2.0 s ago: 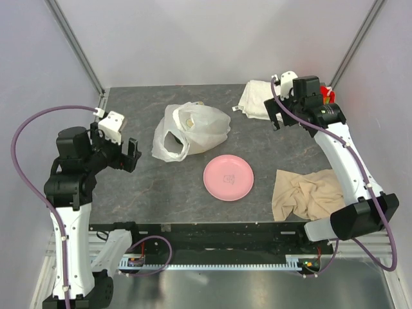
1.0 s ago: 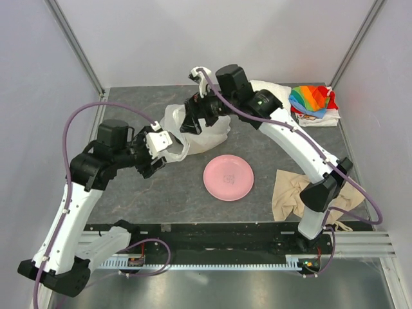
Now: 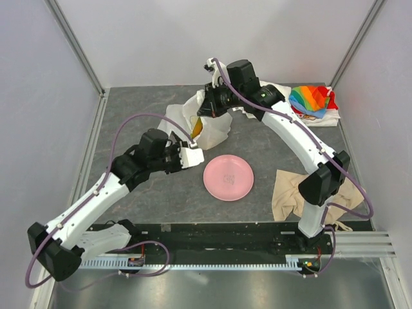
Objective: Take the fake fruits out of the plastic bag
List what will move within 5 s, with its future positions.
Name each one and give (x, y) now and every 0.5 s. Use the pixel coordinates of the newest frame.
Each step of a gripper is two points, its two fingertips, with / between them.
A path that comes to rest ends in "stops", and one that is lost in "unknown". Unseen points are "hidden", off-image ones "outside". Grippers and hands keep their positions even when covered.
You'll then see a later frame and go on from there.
white plastic bag: (196, 124) (197, 122) (194, 106) (203, 97) (213, 120) (209, 118) (201, 125) (198, 127) stops
bunch of red lychees: hidden hidden hidden hidden (206, 127) (202, 128) (197, 130) (196, 132) (195, 133) (194, 130) (193, 120)
yellow pear: hidden (203, 136) hidden hidden (220, 118) (221, 118) hidden (218, 131) hidden hidden (218, 129)
orange-green mango: (196, 127) (197, 123) hidden hidden (209, 113) (211, 115) hidden hidden hidden hidden (212, 118)
dark purple grapes: hidden hidden hidden hidden (220, 108) (221, 108) hidden hidden hidden hidden (221, 118)
robot's left gripper: (184, 152)/(186, 161) (176, 138)/(176, 138) (167, 82)/(167, 82) (169, 65)/(169, 65) (181, 144)/(181, 144) (179, 151)/(179, 151) (164, 150)/(164, 150) (163, 159)/(164, 159) (164, 155)/(164, 155) (162, 157)/(162, 157) (162, 152)/(162, 152)
robot's right gripper: (199, 113)/(199, 113) (216, 119)/(216, 119) (232, 74)/(232, 74) (248, 46)/(248, 46) (255, 115)/(271, 105) (224, 115)/(231, 106) (202, 126)/(205, 122) (202, 145)/(206, 140) (194, 138)/(200, 131) (199, 132)/(200, 131) (197, 117)/(199, 116)

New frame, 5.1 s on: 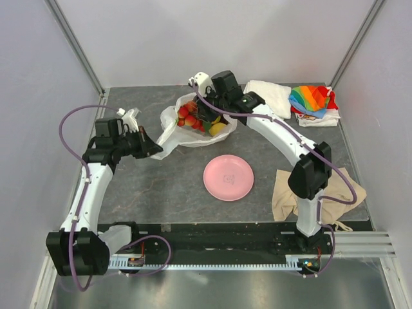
white plastic bag: (196, 126) (195, 115) (193, 114) (192, 114) (192, 114) (192, 114) (193, 114) (194, 113) (201, 117) (207, 121) (213, 124)
bunch of red lychees: (192, 118) (201, 131) (210, 161) (214, 174) (215, 173) (219, 174) (221, 173) stops
robot's left gripper: (162, 149)/(162, 149) (161, 121)/(161, 121) (158, 119)/(158, 119) (154, 119)/(154, 119) (153, 120)/(153, 120) (153, 120)/(153, 120) (153, 120)/(153, 120) (160, 126)/(160, 126) (170, 144)/(170, 144) (175, 144)/(175, 144) (174, 156)/(174, 156)
robot's right gripper: (198, 116)/(199, 115) (209, 116)/(210, 114) (219, 166)/(219, 163) (219, 166)/(220, 164) (220, 170)/(221, 168) (222, 178)/(224, 169) (211, 152)/(216, 138) (205, 121)/(209, 116) (207, 118)/(217, 107) (206, 124)/(215, 114) (229, 138)/(238, 128)

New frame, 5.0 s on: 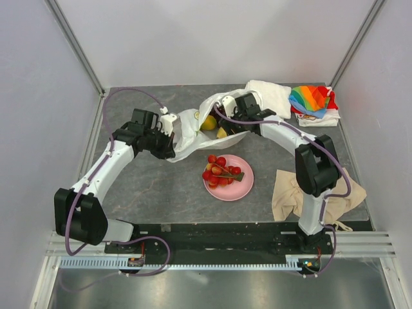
white plastic bag: (214, 124) (210, 123) (206, 121) (210, 111) (213, 103) (216, 107) (216, 109) (210, 113) stops
yellow pear: (223, 133) hidden hidden hidden (220, 110) (218, 118) (220, 122) (222, 118) (225, 116) (227, 115) (228, 115)
orange-green mango: (208, 123) (206, 123) (204, 124) (203, 114) (204, 106) (213, 106) (214, 108) (208, 110) (207, 109) (207, 107) (209, 106)
dark purple grapes: (218, 115) (214, 114) (209, 113) (211, 105) (213, 100) (218, 112) (221, 118) (214, 120) stops
robot's left gripper: (174, 155)/(174, 155) (172, 157)/(172, 157) (171, 158)/(171, 158) (175, 152)/(175, 152) (177, 146)/(177, 146) (179, 146)/(179, 146) (180, 147)/(180, 147) (179, 147)/(179, 147) (179, 147)/(179, 147) (179, 144)/(179, 144) (183, 142)/(183, 142)
robot's right gripper: (228, 137)/(238, 128) (217, 127)/(226, 117) (214, 114)/(223, 107) (216, 108)/(217, 107) (211, 94)/(212, 93) (220, 108)/(224, 106) (214, 112)/(221, 107) (204, 111)/(213, 103) (206, 113)/(217, 103) (214, 110)/(227, 98) (221, 114)/(235, 102)

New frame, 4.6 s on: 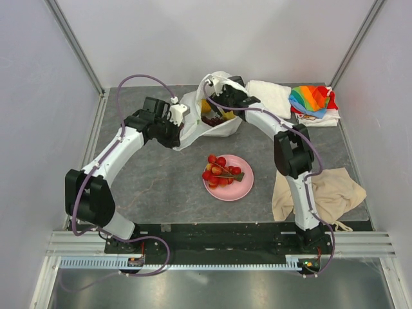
white plastic bag: (210, 111) (212, 111) (213, 111) (212, 110) (221, 101) (229, 103) (230, 110) (228, 108) (226, 104) (226, 104) (222, 102)
yellow pear: (228, 115) (228, 115) (228, 115) (227, 113) (229, 104) (230, 108) (230, 118) (221, 113) (213, 107) (211, 109) (206, 109)
orange-green mango: (207, 107) (210, 106) (212, 105) (213, 105) (218, 107) (220, 111) hidden hidden hidden hidden hidden
dark purple grapes: (214, 120) (215, 120) (217, 120) (217, 119) (226, 112) hidden hidden hidden hidden (226, 112) hidden
robot's left gripper: (180, 144)/(180, 144) (183, 142)/(183, 142) (184, 142)/(184, 142) (184, 142)/(184, 142) (186, 139)/(186, 139) (185, 125)/(185, 125) (191, 110)/(191, 110) (185, 106)/(185, 106) (184, 125)/(184, 125) (178, 121)/(178, 121) (176, 113)/(176, 113)
robot's right gripper: (216, 110)/(231, 97) (221, 115)/(235, 103) (221, 115)/(236, 105) (216, 107)/(229, 99) (215, 106)/(228, 98) (214, 111)/(225, 103) (221, 132)/(233, 124) (210, 112)/(221, 108) (202, 111)/(205, 118) (206, 106)/(205, 114) (200, 109)/(199, 116)

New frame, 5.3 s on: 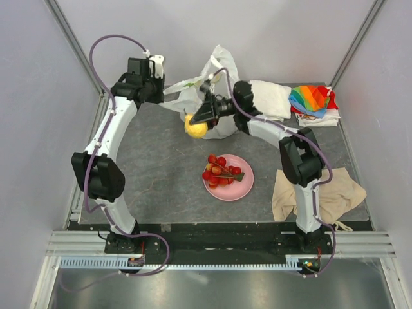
white plastic bag: (207, 97) (211, 91) (207, 96) (207, 104) stops
bunch of red lychees: (221, 171) (221, 171) (221, 171) (221, 171) (221, 171) (221, 171) (227, 175) (230, 178) (232, 181) stops
yellow pear: (196, 127) (194, 149) (182, 103) (234, 116) (246, 150) (240, 156) (237, 155) (236, 157) (235, 162) (232, 163) (230, 163)
pink plate: (229, 178) (229, 178) (229, 178) (229, 178) (229, 178) (229, 178) (234, 179) stops
robot's left gripper: (164, 97)/(164, 97) (167, 75)/(167, 75) (162, 68)/(162, 68) (168, 80)/(168, 80) (172, 86)/(172, 86) (168, 92)/(168, 92) (168, 93)/(168, 93) (168, 94)/(168, 94) (169, 94)/(169, 94) (170, 93)/(170, 93) (172, 93)/(172, 93)
robot's right gripper: (190, 125)/(190, 131) (190, 150)/(188, 155) (178, 103)/(173, 103) (224, 115)/(237, 103) (240, 156)/(252, 144) (233, 161)/(243, 151) (227, 158)/(237, 148) (229, 162)/(239, 152) (226, 168)/(235, 158) (225, 164)/(235, 154) (223, 163)/(235, 152)

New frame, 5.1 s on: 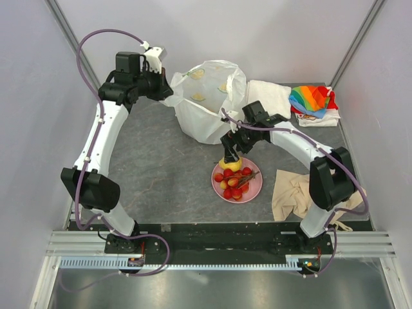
white plastic bag: (207, 102) (208, 107) (209, 115) (207, 120) (206, 122) (204, 120) (202, 117) (202, 115) (202, 111) stops
orange-green mango: hidden (206, 112) (202, 114) (202, 116) (200, 115) (197, 115) (194, 115) (197, 106) (206, 109) (223, 132) (242, 142)
robot's left gripper: (173, 92)/(173, 92) (180, 108)/(180, 108) (177, 122)/(177, 122) (176, 139)/(176, 139) (174, 140)/(174, 140) (174, 140)/(174, 140) (172, 140)/(172, 140) (170, 140)/(170, 140) (170, 123)/(170, 123) (170, 116)/(170, 116) (169, 114)/(169, 114)
robot's right gripper: (225, 161)/(236, 150) (209, 113)/(220, 99) (208, 130)/(216, 122) (204, 124)/(213, 114) (203, 121)/(211, 114) (199, 127)/(211, 117) (194, 120)/(206, 110) (195, 121)/(203, 114) (207, 113)/(216, 105) (227, 131)/(235, 120) (266, 173)/(269, 157)

